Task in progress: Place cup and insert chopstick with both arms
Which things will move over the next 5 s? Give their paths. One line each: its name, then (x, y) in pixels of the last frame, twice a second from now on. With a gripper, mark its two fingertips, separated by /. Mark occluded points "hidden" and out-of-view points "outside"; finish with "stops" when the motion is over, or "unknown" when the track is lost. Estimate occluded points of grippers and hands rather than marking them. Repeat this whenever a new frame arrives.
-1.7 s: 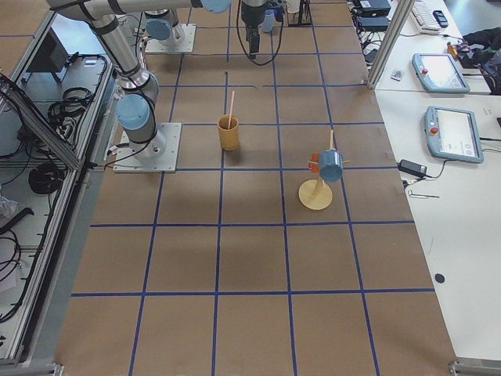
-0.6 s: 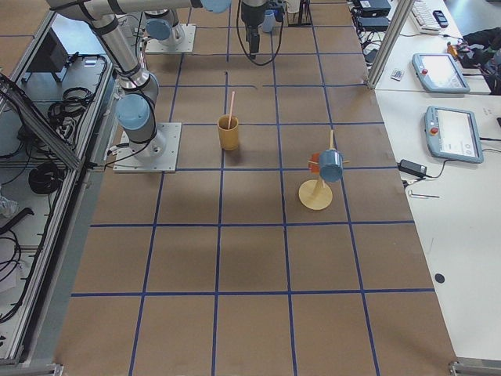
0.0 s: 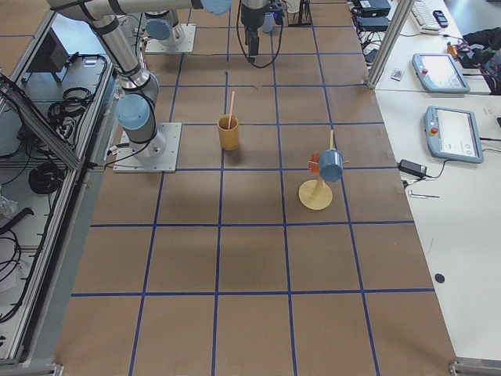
light blue cup: (267, 20) hidden hidden hidden (267, 20) (267, 20) (267, 20) (267, 19) (267, 18) (269, 25) (271, 33)
pink chopstick: (230, 116) (230, 116) (230, 116) (230, 116) (230, 116) (230, 116) (230, 116) (231, 116) (232, 117) (236, 113) (241, 108)
robot's left gripper: outside outside outside outside outside outside/(265, 8) (264, 5)/(266, 13) (264, 12)/(265, 15) (265, 12)/(265, 12) (266, 12)/(266, 13) (268, 26)/(268, 26)
robot's right gripper: (248, 47)/(251, 63) (248, 44)/(251, 60) (253, 49)/(246, 64) (252, 73)/(238, 86) (250, 86)/(232, 95) (244, 92)/(229, 99) (240, 96)/(230, 100) (238, 97)/(230, 100) (236, 97)/(232, 99) (237, 95)/(234, 96) (245, 85)/(242, 86)

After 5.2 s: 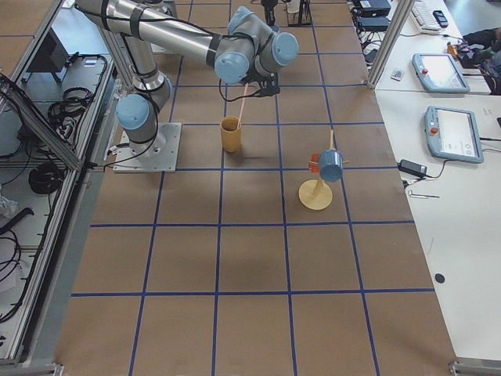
light blue cup: (272, 37) (279, 68) (278, 74) stops
pink chopstick: (243, 106) (235, 113) (228, 123) (224, 130) stops
robot's left gripper: (272, 35)/(272, 35) (278, 61)/(278, 61) (277, 67)/(277, 67) (276, 67)/(276, 68) (275, 69)/(276, 70) (278, 66)/(279, 69) (283, 42)/(286, 52) (279, 15)/(282, 26) outside/(279, 7) outside outside
robot's right gripper: (247, 79)/(244, 80) (249, 57)/(245, 58) (253, 46)/(249, 47) (242, 65)/(236, 68) (242, 70)/(229, 75) (236, 81)/(223, 92) (231, 101)/(225, 115) (225, 114)/(226, 131) (216, 118)/(218, 135) (210, 122)/(211, 130) (207, 120)/(207, 128)

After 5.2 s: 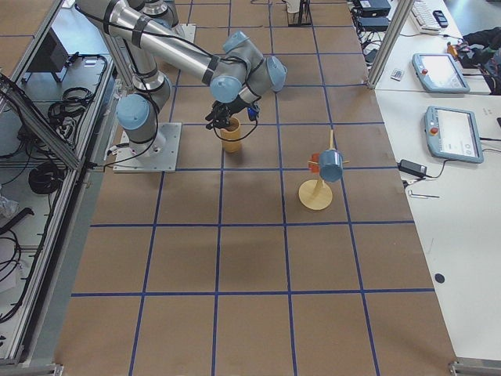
pink chopstick: (224, 130) (226, 128) (228, 127) (230, 125) (236, 113) (253, 90) (270, 67) (282, 51) hidden hidden hidden
tan wooden holder: (230, 135) (233, 137) (237, 140) stops
robot's right gripper: (206, 120)/(207, 128) (207, 123)/(207, 125) (208, 122)/(208, 124) (210, 112)/(210, 114) (212, 97)/(212, 99) (226, 62)/(225, 64) (252, 26)/(250, 28) (276, 12)/(274, 13) (286, 18)/(284, 19) (281, 25)/(279, 26) (280, 26)/(275, 27)

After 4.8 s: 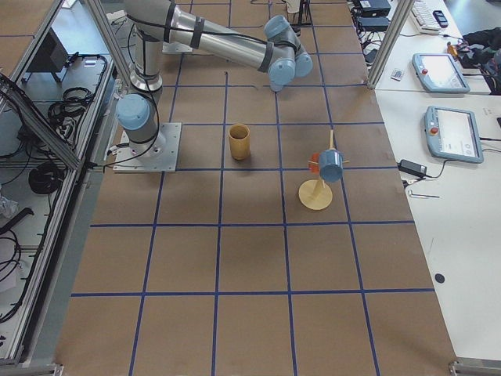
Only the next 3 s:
robot's right gripper: (279, 26)/(277, 26) (285, 24)/(270, 27) (286, 23)/(265, 30) (276, 42)/(259, 54) (270, 54)/(266, 70) (269, 56)/(270, 71) (262, 54)/(262, 69)

